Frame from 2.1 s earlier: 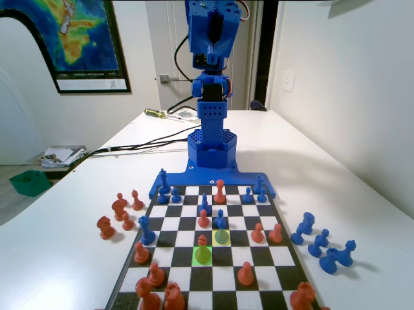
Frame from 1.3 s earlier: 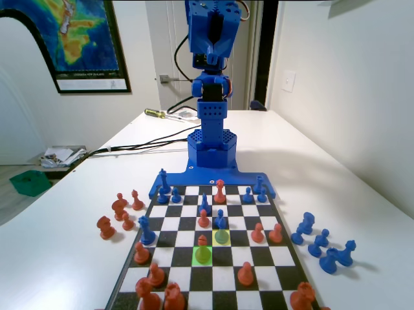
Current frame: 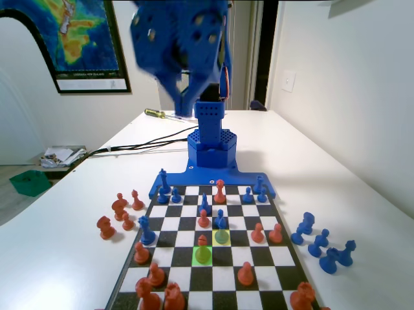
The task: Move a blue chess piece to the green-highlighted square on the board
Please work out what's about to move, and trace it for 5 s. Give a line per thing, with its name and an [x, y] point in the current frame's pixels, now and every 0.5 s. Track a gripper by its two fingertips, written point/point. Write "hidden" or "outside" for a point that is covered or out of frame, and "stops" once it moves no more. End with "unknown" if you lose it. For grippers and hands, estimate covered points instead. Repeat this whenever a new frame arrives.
red bishop: [203, 251] [203, 251] [203, 251] [203, 251] [203, 251] [203, 251] [203, 251] [203, 250] [199, 248] [175, 232] [127, 200]
gripper: [178, 149]/[178, 149] [185, 221]/[192, 223] [202, 248]/[218, 253] [201, 249]/[216, 253] [202, 253]/[216, 256] [201, 262]/[216, 266] [199, 263]/[212, 266] [199, 266]/[205, 267] [199, 267]/[201, 268] [184, 254]/[186, 255] [127, 224]/[129, 225]

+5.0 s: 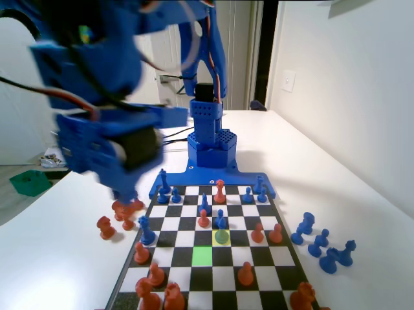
red bishop: [127, 200] [91, 179] [80, 184] [82, 201] [95, 211] [101, 216] stops
gripper: [127, 224]/[129, 225] [91, 187]/[92, 188] [81, 194]/[81, 195] [82, 215]/[83, 216] [91, 227]/[92, 228] [99, 229]/[100, 230] [100, 229]/[105, 233] [94, 204]/[100, 208] [123, 187]/[134, 189] [204, 214]/[216, 214] [218, 229]/[230, 229]

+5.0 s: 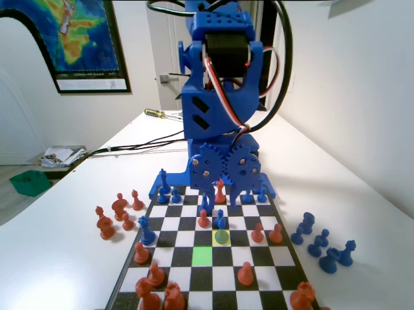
blue bishop: [222, 232] [222, 232] [222, 232] [223, 231] [221, 229] [209, 240] [202, 247] [201, 249] stops
gripper: [218, 229]/[230, 229] [221, 238]/[232, 238] [219, 242]/[230, 241] [220, 246]/[225, 246] [217, 243]/[219, 243] [207, 253]/[210, 253] [198, 263]/[200, 263] [197, 266]/[200, 266] [197, 271]/[206, 271] [199, 258]/[214, 257] [208, 213]/[219, 212]

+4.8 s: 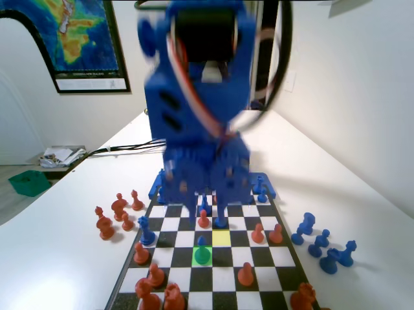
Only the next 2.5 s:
gripper: [202, 244]/[217, 243] [215, 138]/[215, 138] [210, 88]/[210, 88] [210, 93]/[210, 93] [210, 78]/[210, 78] [209, 79]/[209, 79]

